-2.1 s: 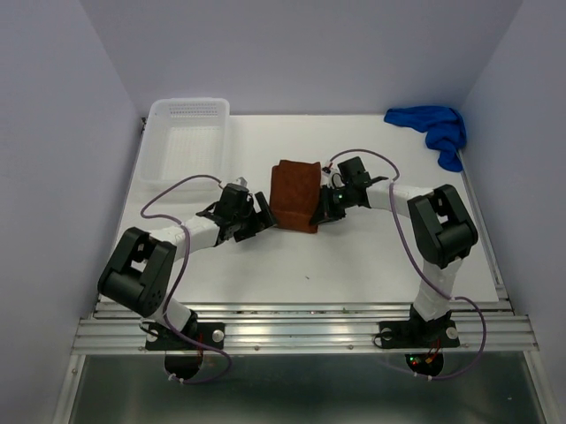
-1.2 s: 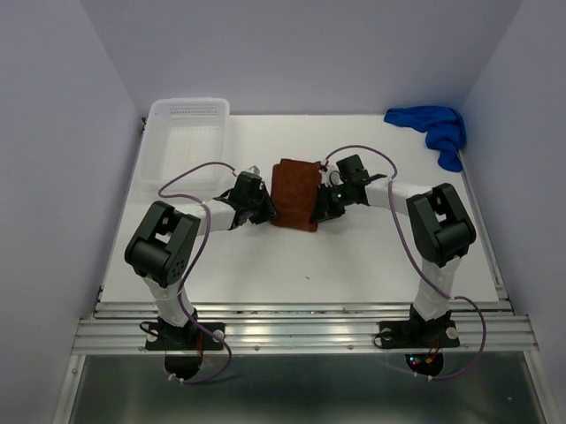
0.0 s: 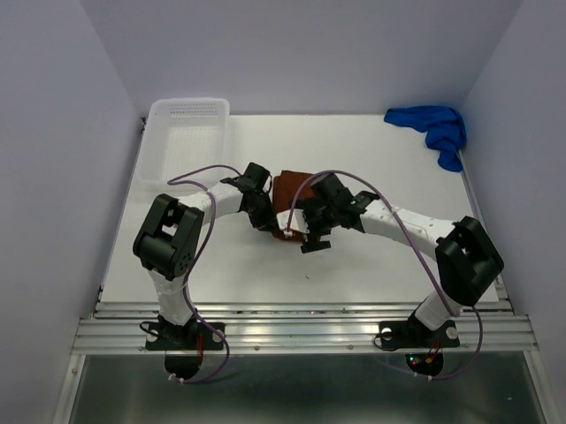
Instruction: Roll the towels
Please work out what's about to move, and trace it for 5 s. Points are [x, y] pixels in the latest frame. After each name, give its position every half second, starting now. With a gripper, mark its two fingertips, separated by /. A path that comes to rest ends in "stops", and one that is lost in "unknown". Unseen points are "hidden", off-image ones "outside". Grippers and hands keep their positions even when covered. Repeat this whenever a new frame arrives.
brown towel: [296, 207] [295, 209] [293, 210] [291, 212] [290, 218] [292, 221] [296, 220] [299, 217] [303, 215] [305, 212] [306, 211]
robot's left gripper: [277, 231]/[279, 230] [277, 237]/[280, 235] [277, 238]/[280, 236] [263, 231]/[286, 218] [248, 228]/[272, 213] [245, 241]/[267, 226] [258, 240]/[279, 227] [263, 240]/[282, 229] [276, 227]/[284, 223] stops
robot's right gripper: [306, 245]/[299, 216] [314, 260]/[305, 233] [308, 244]/[307, 239] [301, 238]/[301, 237] [300, 246]/[300, 246] [302, 249]/[302, 249] [303, 246]/[303, 246] [304, 244]/[304, 243] [304, 243]/[304, 242] [309, 229]/[312, 220] [305, 245]/[305, 225]

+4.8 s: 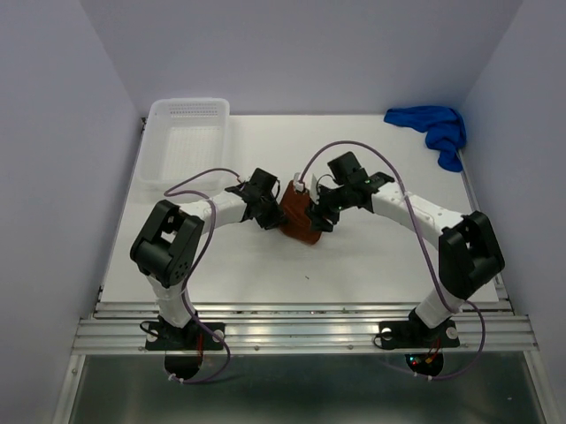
robot's left gripper: [280, 225]/[285, 222] [280, 228]/[284, 225] [280, 229]/[285, 226] [280, 229]/[285, 226] [269, 232]/[287, 222] [262, 227]/[284, 214] [264, 229]/[287, 217] [271, 231]/[292, 221] [279, 227]/[290, 221] [282, 221]/[290, 216] [278, 225]/[286, 221]
robot's right gripper: [308, 231]/[310, 216] [305, 253]/[304, 228] [308, 253]/[304, 232] [307, 239]/[306, 232] [308, 235]/[308, 229] [306, 237]/[306, 233] [308, 238]/[309, 235] [309, 236]/[309, 234] [309, 235]/[309, 234] [310, 219]/[309, 201] [300, 204]/[310, 181]

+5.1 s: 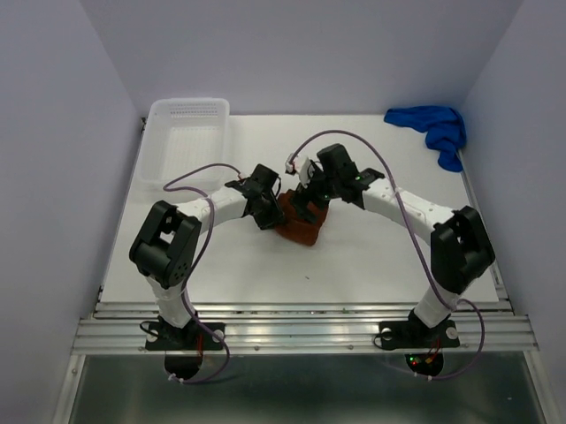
brown towel: [302, 217] [296, 222] [295, 223] [295, 223] [291, 224] [286, 227] [283, 229] [284, 230] [286, 229] [291, 225] [291, 225]
robot's left gripper: [275, 227]/[283, 223] [272, 231]/[279, 228] [271, 233]/[279, 229] [271, 233]/[278, 229] [265, 237]/[279, 230] [248, 232]/[269, 219] [245, 236]/[267, 222] [254, 239]/[274, 226] [264, 232]/[276, 225] [269, 228]/[279, 223] [271, 228]/[281, 223]
robot's right gripper: [296, 215]/[308, 191] [286, 243]/[299, 215] [291, 251]/[303, 224] [295, 257]/[305, 234] [300, 244]/[302, 241] [293, 249]/[296, 246] [288, 248]/[291, 246] [287, 247]/[289, 247] [288, 246]/[291, 246] [289, 227]/[302, 222] [280, 240]/[295, 225]

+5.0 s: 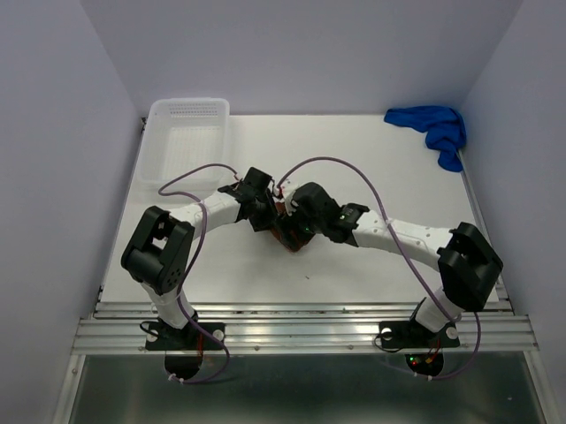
brown towel: [291, 225] [290, 225] [288, 226] [286, 228] [288, 228] [292, 225] [294, 225] [294, 225] [295, 223] [296, 215] [296, 207]
robot's left gripper: [271, 228]/[281, 223] [271, 228]/[281, 224] [271, 228]/[282, 223] [264, 229]/[287, 218] [250, 220]/[272, 206] [256, 235]/[278, 222] [272, 232]/[291, 220] [276, 233]/[292, 222] [285, 226]/[295, 220] [293, 219]/[302, 213] [285, 208]/[295, 202]
robot's right gripper: [281, 241]/[296, 226] [281, 251]/[294, 232] [293, 240]/[299, 233] [293, 240]/[296, 237] [295, 239]/[298, 237] [299, 236]/[302, 236] [300, 236]/[302, 236] [302, 235]/[304, 235] [304, 233]/[306, 233] [306, 225]/[312, 228] [311, 198]/[331, 198]

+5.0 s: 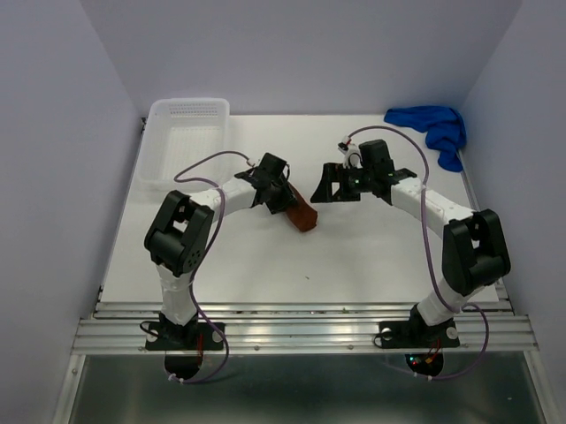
brown towel: [296, 207] [282, 187] [250, 145] [200, 97] [188, 102] [194, 106] [194, 110] [193, 118] [194, 124] stops
robot's left gripper: [286, 208]/[296, 203] [274, 189]/[283, 183] [244, 135]/[252, 128] [184, 89]/[191, 80] [183, 112]/[188, 104] [190, 109]/[193, 102] [190, 114]/[193, 106] [188, 122]/[192, 115] [190, 131]/[194, 123] [190, 136]/[194, 125] [188, 139]/[194, 124]
robot's right gripper: [310, 200]/[329, 200] [326, 181]/[351, 181] [335, 172]/[362, 174] [339, 171]/[367, 173] [336, 169]/[363, 171] [331, 171]/[357, 173] [329, 172]/[355, 174] [327, 173]/[353, 175] [327, 173]/[353, 175] [326, 176]/[352, 177] [324, 178]/[349, 179]

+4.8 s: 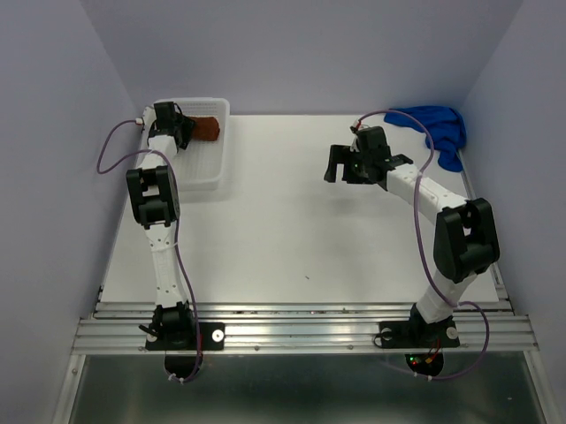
blue towel: [436, 130] [436, 130] [436, 130] [436, 130] [436, 130] [431, 128] [405, 99] [346, 153] [343, 192] stops
robot's left gripper: [189, 139]/[194, 125] [186, 140]/[195, 121] [182, 135]/[194, 113] [161, 127]/[177, 102] [167, 164]/[185, 142] [170, 163]/[188, 141] [180, 166]/[198, 145] [190, 169]/[208, 149] [244, 170]/[266, 157] [273, 139]/[296, 131] [271, 151]/[288, 145]
robot's right gripper: [325, 178]/[350, 179] [322, 178]/[347, 179] [320, 173]/[345, 174] [366, 128]/[391, 137] [417, 113]/[442, 125] [436, 136]/[437, 136] [409, 93]/[410, 93] [371, 125]/[373, 123] [397, 170]/[429, 168] [394, 156]/[423, 165] [388, 163]/[416, 171]

